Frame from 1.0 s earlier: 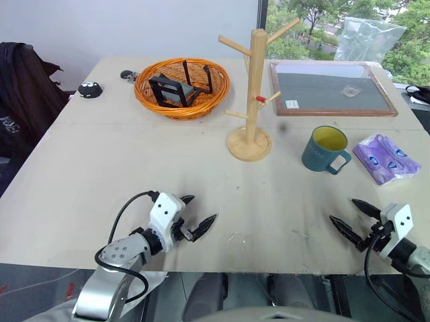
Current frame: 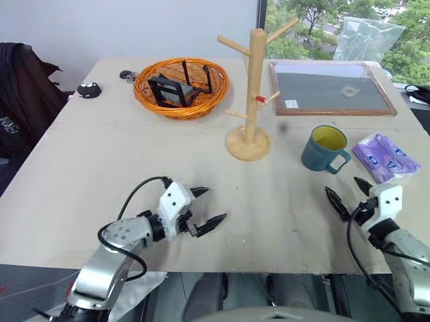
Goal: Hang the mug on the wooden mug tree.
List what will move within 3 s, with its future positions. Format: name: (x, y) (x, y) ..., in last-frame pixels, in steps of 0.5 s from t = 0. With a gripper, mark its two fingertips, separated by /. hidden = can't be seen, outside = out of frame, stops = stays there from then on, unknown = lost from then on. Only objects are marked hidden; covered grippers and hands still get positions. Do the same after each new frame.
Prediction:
teal mug with yellow interior: (325, 149) (325, 149) (326, 158) (296, 135) (266, 118) (255, 120) (249, 120)
left gripper: (210, 188)/(226, 214) (239, 163)/(253, 196) (239, 160)/(254, 192) (218, 146)/(239, 173) (200, 140)/(226, 164) (198, 141)/(224, 165) (204, 159)/(227, 184)
right gripper: (325, 187)/(354, 176) (327, 163)/(359, 162) (340, 163)/(349, 156) (311, 128)/(315, 121) (280, 106)/(282, 98) (267, 107)/(274, 97) (287, 132)/(299, 118)

